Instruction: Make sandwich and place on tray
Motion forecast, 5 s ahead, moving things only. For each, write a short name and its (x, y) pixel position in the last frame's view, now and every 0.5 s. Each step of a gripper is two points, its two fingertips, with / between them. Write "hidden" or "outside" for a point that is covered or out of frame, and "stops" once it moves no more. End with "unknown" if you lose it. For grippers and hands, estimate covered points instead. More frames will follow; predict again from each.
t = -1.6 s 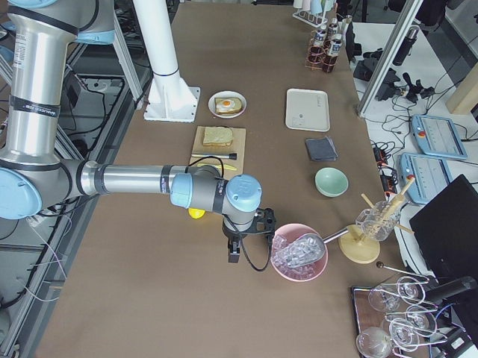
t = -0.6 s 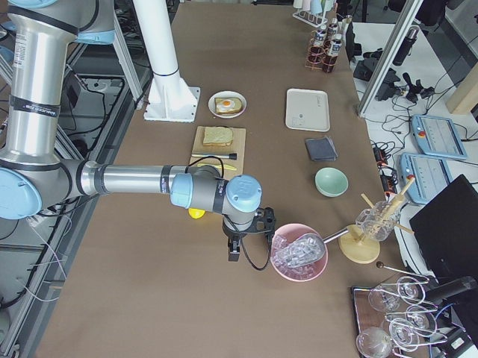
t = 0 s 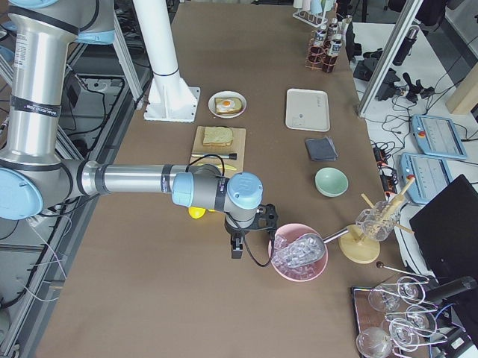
robot's left gripper: (261, 1)/(257, 5) outside/(265, 2) outside (281, 2)/(277, 7) (275, 26)/(272, 29) (268, 50)/(265, 52) (262, 61)/(260, 63) stops
robot's right gripper: (239, 224)/(241, 250) (249, 215)/(257, 240) (255, 200)/(266, 223) (263, 168)/(270, 190) (256, 135)/(257, 155) (237, 123)/(234, 140) (223, 125)/(221, 141) (213, 128)/(211, 141) (209, 134)/(208, 146) (209, 139)/(208, 148) (208, 139)/(207, 147)

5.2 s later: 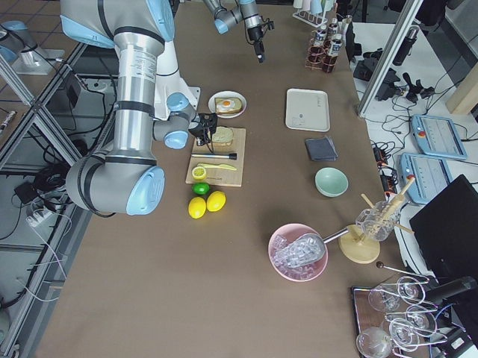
plain bread slice: (219, 135) (223, 130) (227, 126) (229, 110) (230, 94) (229, 94) (228, 97) stops
robot's right gripper: (208, 141)/(208, 144) (209, 139)/(209, 140) (219, 125)/(219, 126) (226, 107)/(226, 107) (224, 93)/(224, 93) (222, 94)/(222, 95) (220, 99)/(221, 99) (220, 102)/(220, 103) (216, 103)/(216, 103) (216, 102)/(216, 106) (223, 97)/(225, 111)

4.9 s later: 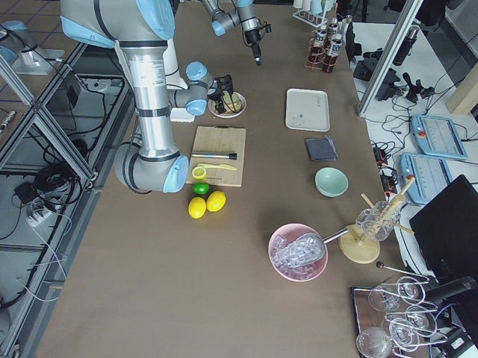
plain bread slice: (226, 100) (226, 100) (226, 100) (226, 100) (226, 100) (226, 100) (226, 100) (233, 98) (241, 95) (249, 92) (283, 95)
round white plate: (227, 104) (227, 104) (227, 104) (227, 104) (227, 104) (227, 104) (227, 104) (234, 102) (242, 100) (251, 97) (284, 100)
bread slice with fried egg: (228, 105) (228, 105) (228, 105) (228, 105) (228, 105) (228, 105) (228, 105) (234, 103) (243, 100) (251, 98) (285, 101)
robot's left gripper: (260, 65)/(259, 66) (256, 69)/(255, 71) (249, 73)/(248, 77) (237, 82)/(236, 85) (229, 89)/(229, 91) (227, 93)/(227, 94) (227, 95)/(227, 96) (228, 95)/(228, 95) (236, 92)/(236, 92) (255, 87)/(255, 87) (278, 89)/(278, 89)
robot's right gripper: (221, 98)/(223, 110) (242, 107)/(242, 121) (267, 125)/(270, 140) (275, 144)/(281, 160) (272, 158)/(279, 176) (272, 162)/(278, 181) (272, 163)/(278, 182) (271, 166)/(277, 185) (268, 175)/(273, 195) (265, 183)/(269, 203) (264, 190)/(266, 211)

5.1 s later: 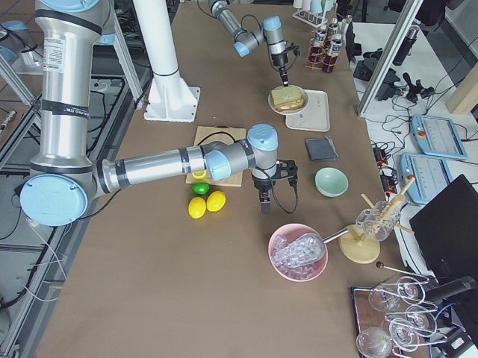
plain bread slice: (287, 95) (294, 98) (302, 100) (307, 102) stops
round white plate: (288, 100) (296, 102) (303, 105) (308, 107) stops
bread slice with fried egg: (289, 101) (297, 104) (304, 106) (309, 108) stops
robot's left gripper: (281, 89)/(281, 89) (302, 90)/(302, 90) (307, 92)/(307, 92) (305, 94)/(305, 94) (305, 93)/(306, 94) (304, 85)/(304, 88) (286, 61)/(286, 67) (279, 44)/(277, 50) (277, 19)/(272, 25) (271, 2)/(265, 9) outside/(262, 4)
robot's right gripper: (263, 191)/(265, 211) (263, 192)/(265, 213) (262, 194)/(263, 215) (261, 195)/(262, 215) (260, 196)/(262, 217) (260, 196)/(261, 218) (260, 197)/(260, 219) (246, 219)/(247, 243) (235, 230)/(235, 256) stops

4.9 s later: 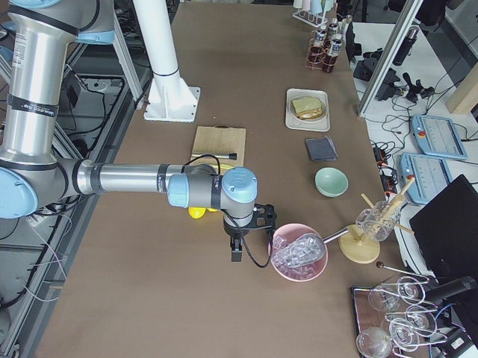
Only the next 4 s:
robot's left gripper: outside/(262, 5) outside stops

